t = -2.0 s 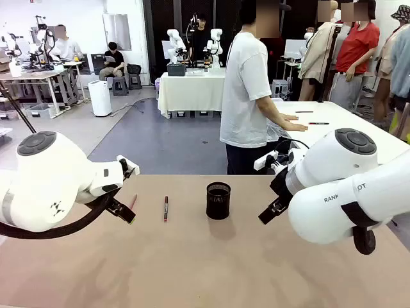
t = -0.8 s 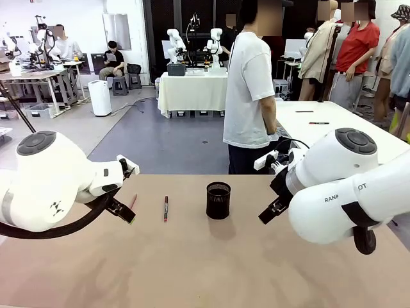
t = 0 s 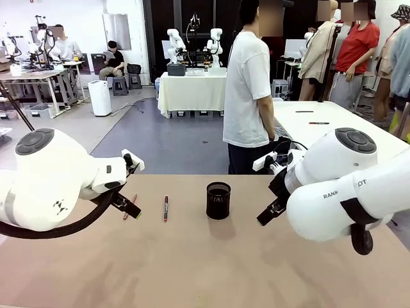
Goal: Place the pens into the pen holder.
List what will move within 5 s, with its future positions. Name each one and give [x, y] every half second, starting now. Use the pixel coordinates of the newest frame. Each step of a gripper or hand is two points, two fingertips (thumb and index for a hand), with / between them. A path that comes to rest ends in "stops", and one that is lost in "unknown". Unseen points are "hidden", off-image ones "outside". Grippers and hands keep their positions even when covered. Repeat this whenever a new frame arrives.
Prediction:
hand on the left: [275, 137]/[273, 141] [277, 142]/[274, 147] [279, 145]/[276, 150] [279, 147]/[276, 152] [277, 149]/[274, 153] [276, 150]/[272, 154] stops
robot's left gripper: [136, 216]/[117, 202] [141, 201]/[126, 183] [128, 186]/[118, 165] [119, 184]/[109, 163] [122, 183]/[112, 161] [116, 177]/[107, 156] [91, 150]/[86, 136] [72, 145]/[69, 130] [68, 131]/[64, 117] [65, 127]/[62, 113] [64, 128]/[61, 114]
robot's right gripper: [281, 207]/[260, 222] [279, 202]/[259, 216] [287, 171]/[269, 182] [292, 165]/[275, 174] [291, 165]/[274, 175] [303, 155]/[287, 161] [326, 134]/[315, 139] [337, 129]/[331, 137] [350, 118]/[346, 128] [355, 111]/[351, 120] [355, 112]/[351, 121]

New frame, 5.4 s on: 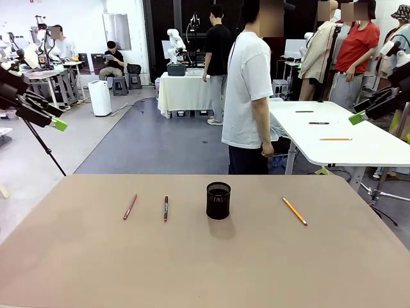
reddish pink pen: [304, 112] [304, 112] [304, 112] [304, 112] [306, 106] [292, 99] [282, 95] hidden hidden hidden hidden
black and red marker: [319, 123] [319, 123] [319, 123] [319, 123] [319, 123] [319, 123] [319, 123] [319, 123] [319, 123] [313, 118] [296, 100]
hand on the left: [273, 152]/[269, 156] [271, 153]/[268, 156] [270, 153]/[266, 157] [267, 154]/[263, 158] [268, 153]/[264, 157] [276, 123]/[273, 128] [287, 104]/[286, 109] [302, 113]/[304, 115] [314, 122]/[318, 121] [311, 118]/[315, 118] [298, 98]/[300, 100]
hand on the right: outside outside [297, 101]/[302, 103] [300, 107]/[305, 108] [304, 107]/[308, 106] [291, 99]/[295, 100] [280, 96]/[283, 98] [277, 97]/[280, 99] [275, 98]/[277, 99] [275, 98]/[277, 100] outside
robot's left gripper: [64, 128]/[61, 114] [64, 128]/[61, 114] [64, 128]/[58, 114] [83, 140]/[66, 129] [119, 164]/[102, 157] [120, 163]/[102, 157] [144, 180]/[120, 176] [133, 185]/[110, 181] [135, 197]/[113, 193] [137, 198]/[115, 195] [141, 201]/[120, 197]

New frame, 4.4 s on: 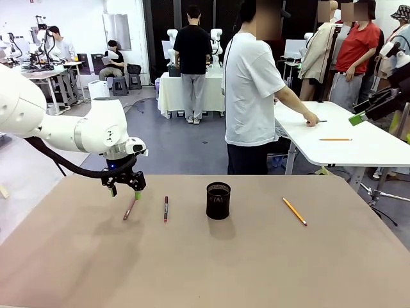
reddish pink pen: [130, 207] [130, 207] [130, 207] [130, 207] [130, 207] [130, 208] [139, 200] [161, 178] [186, 150] [193, 146] [205, 156]
reddish pink pen: hidden hidden [282, 95] [283, 95] [284, 96] [284, 96] [284, 96] [286, 98] [291, 101] [275, 105] [253, 112]
black and red marker: [316, 122] [299, 101] [285, 97] [283, 97] [283, 97] [283, 98] [282, 98] [285, 100] [290, 102] [274, 106] [254, 112]
yellow pencil: [336, 139] [336, 139] [336, 139] [336, 139] [336, 139] [319, 127] [293, 106] [287, 99] [291, 101] [276, 103] [257, 111]
hand on the left: [314, 123]/[318, 122] [300, 99]/[303, 100] [287, 96]/[288, 100] [299, 111]/[302, 114] [319, 131]/[323, 132] [316, 124]/[319, 127] [295, 105]/[297, 109] [289, 100]/[290, 104] [293, 102]/[293, 106] [275, 106]/[277, 110] [253, 112]/[256, 116]
hand on the right: [275, 98]/[277, 100] outside [281, 94]/[283, 98] [281, 95]/[284, 98] [282, 96]/[284, 99] [283, 96]/[286, 99] [283, 95]/[286, 99] [288, 96]/[290, 100] [296, 98]/[298, 102] [279, 102]/[281, 107] [259, 109]/[258, 116]
robot's left gripper: [137, 198]/[115, 195] [140, 200]/[118, 196] [141, 202]/[120, 198] [143, 202]/[122, 198] [140, 203]/[126, 202] [134, 204]/[130, 204] [139, 202]/[137, 202] [162, 178]/[161, 178] [189, 143]/[189, 143] [191, 141]/[190, 141] [208, 151]/[208, 150]

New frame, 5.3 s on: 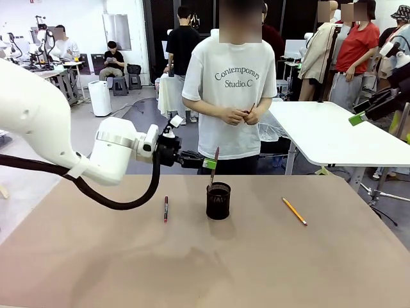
reddish pink pen: [214, 169] [216, 177] [217, 186] [218, 193] stops
reddish pink pen: [248, 114] [237, 120] [225, 126] [216, 136] [215, 160] [214, 184] [215, 195] stops
black and red marker: [250, 114] [251, 120] [253, 127] [254, 133] [254, 135] [254, 136] [248, 132] [238, 130] [208, 155] [214, 190] [213, 196]
yellow pencil: [250, 113] [252, 120] [254, 127] [255, 133] [256, 133] [257, 132] [252, 127] [248, 126] [259, 132] [257, 134] [248, 133]
hand on the left: [244, 112]/[247, 116] [232, 114]/[234, 119] [221, 116]/[221, 122] [211, 122]/[211, 129] [211, 145]/[209, 150] [211, 167]/[208, 171] [228, 132]/[229, 137] [236, 127]/[238, 133] [211, 148]/[209, 154] [212, 171]/[209, 177] [218, 145]/[214, 149]
hand on the right: [252, 111]/[249, 117] [253, 117]/[250, 124] [253, 124]/[251, 131] [254, 129]/[251, 136] [255, 129]/[251, 136] [256, 128]/[251, 137] [250, 126]/[244, 132] [243, 121]/[239, 128] [259, 126]/[258, 133] [256, 128]/[254, 135] [247, 129]/[245, 134]
robot's left gripper: [215, 166]/[215, 165] [220, 163]/[220, 162] [221, 168]/[222, 165] [217, 165]/[219, 158] [195, 165]/[198, 155] [172, 166]/[175, 156] [159, 161]/[159, 151] [138, 161]/[135, 151] [127, 149]/[124, 137] [118, 137]/[114, 124] [119, 138]/[116, 125]

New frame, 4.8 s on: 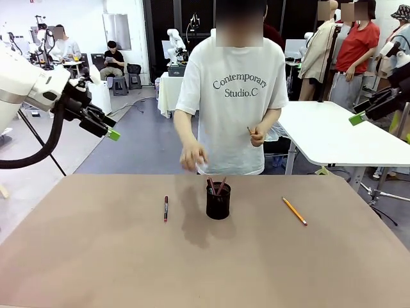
yellow pencil: [254, 135] [238, 132] [208, 156] [213, 189] [210, 192] stops
hand on the left: [207, 161]/[201, 164] [234, 120]/[234, 126] [202, 137]/[199, 143] [211, 173]/[208, 178] [209, 140]/[201, 140] [220, 148]/[215, 152] [214, 158]/[210, 162] [208, 149]/[207, 152] outside outside outside
hand on the right: [254, 130]/[251, 135] [238, 129]/[236, 133] [260, 133]/[265, 142] [258, 135]/[262, 142] [277, 133]/[284, 144] [289, 139]/[295, 146] [281, 153]/[286, 160] [274, 144]/[275, 149] outside outside outside
robot's right gripper: [356, 113]/[351, 122] [356, 113]/[351, 122] [356, 113]/[351, 122] [356, 113]/[351, 122] [334, 124]/[329, 133] [315, 155]/[306, 167] [316, 177]/[304, 190] [316, 178]/[304, 191] [306, 184]/[290, 194] [303, 193]/[282, 200] [303, 193]/[282, 201]

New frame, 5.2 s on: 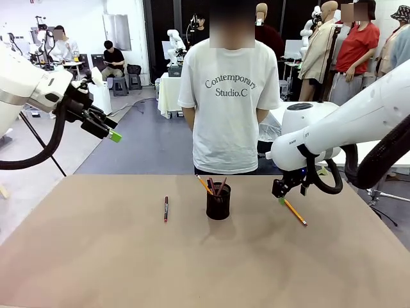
yellow pencil: [295, 212] [295, 212] [295, 212] [295, 211] [295, 210] [278, 184] [261, 155] [259, 137] [252, 137] [238, 144] [228, 157]
robot's right gripper: [303, 195]/[282, 202] [303, 201]/[282, 207] [297, 203]/[281, 207] [291, 204]/[286, 205] [290, 204]/[288, 204] [277, 181]/[275, 181] [252, 141]/[251, 141] [255, 126]/[255, 126] [249, 126]/[249, 126] [236, 130]/[237, 130] [225, 143]/[226, 144]

